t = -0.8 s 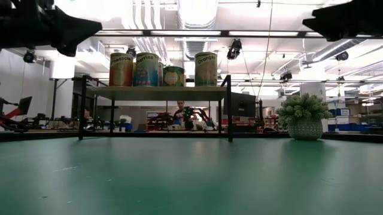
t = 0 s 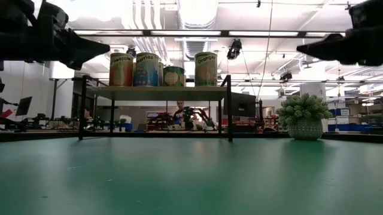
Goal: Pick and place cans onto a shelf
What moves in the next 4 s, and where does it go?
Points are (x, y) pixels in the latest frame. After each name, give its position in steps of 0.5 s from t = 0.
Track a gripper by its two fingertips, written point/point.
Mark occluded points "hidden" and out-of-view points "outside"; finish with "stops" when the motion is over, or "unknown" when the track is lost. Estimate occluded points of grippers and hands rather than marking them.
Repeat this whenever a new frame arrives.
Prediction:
robot's right gripper: (308, 55)/(295, 55) (304, 59)/(294, 67) stops

